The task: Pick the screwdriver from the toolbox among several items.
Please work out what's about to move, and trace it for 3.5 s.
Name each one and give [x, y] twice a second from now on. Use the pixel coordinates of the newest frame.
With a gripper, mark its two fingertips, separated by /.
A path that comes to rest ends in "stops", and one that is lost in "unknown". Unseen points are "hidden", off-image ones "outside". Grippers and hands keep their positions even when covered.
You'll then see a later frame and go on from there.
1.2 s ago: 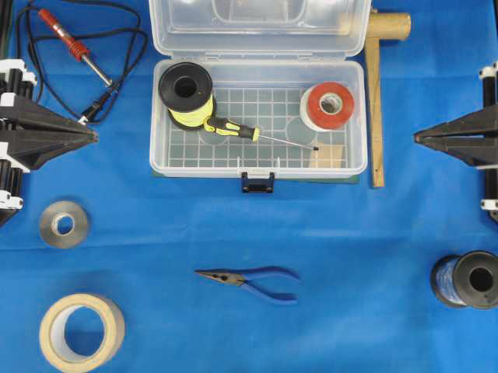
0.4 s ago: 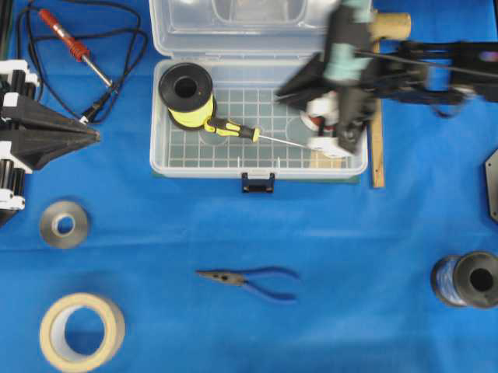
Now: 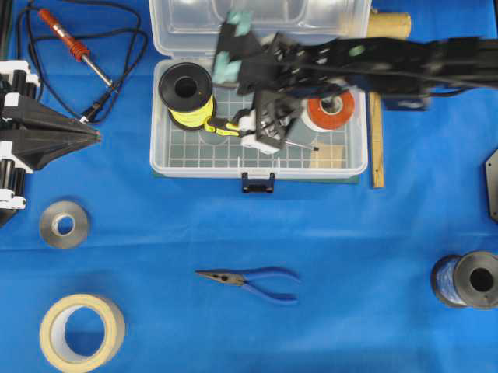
yellow and black screwdriver: [258, 134] [260, 130] [265, 119] [262, 178] [258, 229] [253, 248] stops
robot's left gripper: [92, 135]/[92, 140] [93, 135]/[92, 140] [93, 135]/[92, 140] [92, 129]/[92, 134] stops
robot's right gripper: [232, 127]/[245, 89] [232, 140]/[243, 110] [241, 124]/[249, 104] [261, 127]/[269, 102] [227, 240]/[232, 215] [224, 261]/[229, 239] [219, 264]/[229, 222] [271, 239]/[277, 186]

